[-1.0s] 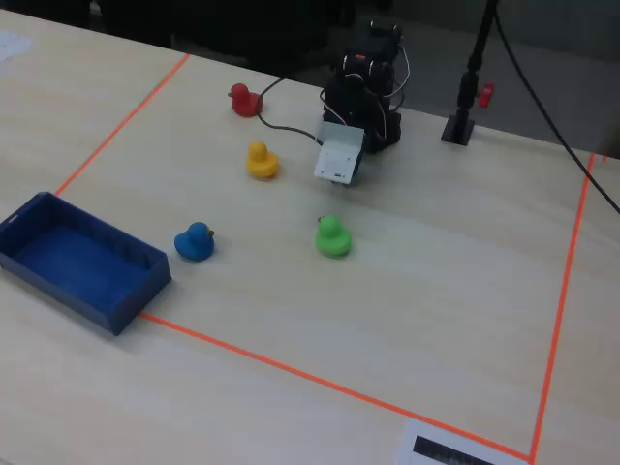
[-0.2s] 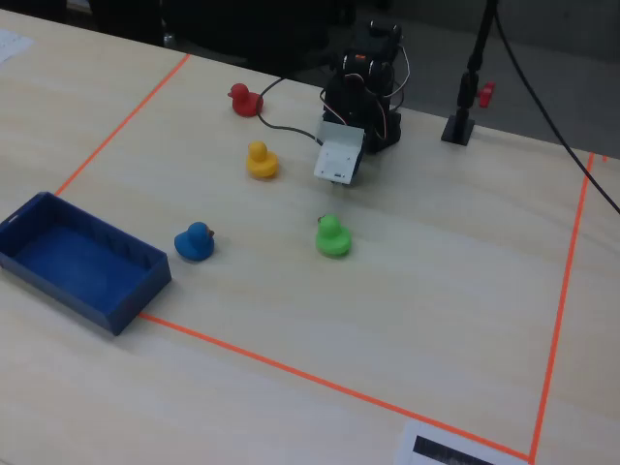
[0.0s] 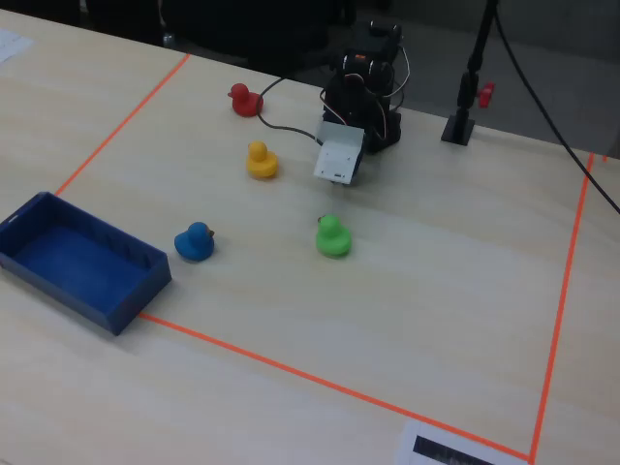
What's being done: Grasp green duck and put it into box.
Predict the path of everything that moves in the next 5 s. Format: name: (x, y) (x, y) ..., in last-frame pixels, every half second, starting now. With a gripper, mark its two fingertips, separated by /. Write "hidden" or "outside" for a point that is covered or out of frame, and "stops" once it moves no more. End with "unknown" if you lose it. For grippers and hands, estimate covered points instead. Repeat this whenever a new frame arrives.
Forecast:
green rubber duck: (333, 237) (333, 237) (333, 237) (333, 237) (333, 237) (331, 238) (330, 238) (315, 241) (226, 231) (182, 244) (152, 264)
black robot gripper: (333, 184)/(346, 186) (333, 184)/(346, 186) (333, 184)/(351, 186) (331, 184)/(364, 187) (328, 189)/(373, 192) (316, 214)/(361, 217) (305, 239)/(350, 241) (300, 245)/(328, 247) (215, 230)/(238, 241) (167, 234)/(192, 251) (134, 243)/(162, 267)

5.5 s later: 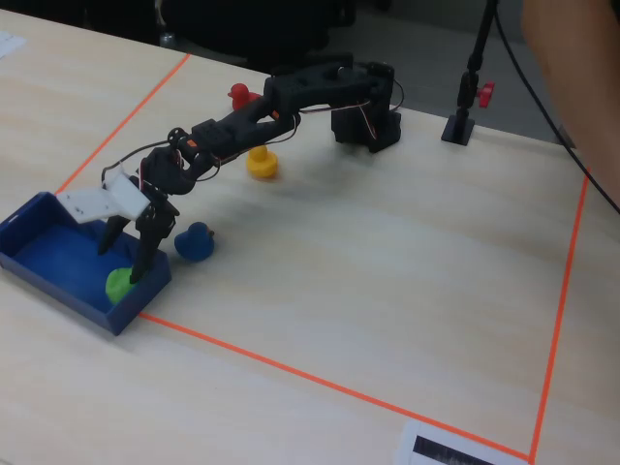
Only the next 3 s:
green rubber duck: (123, 284) (133, 278) (138, 276) stops
black robot gripper: (101, 253)/(133, 282) (202, 189)/(237, 206) (297, 160)/(351, 169) (333, 184)/(380, 186) stops

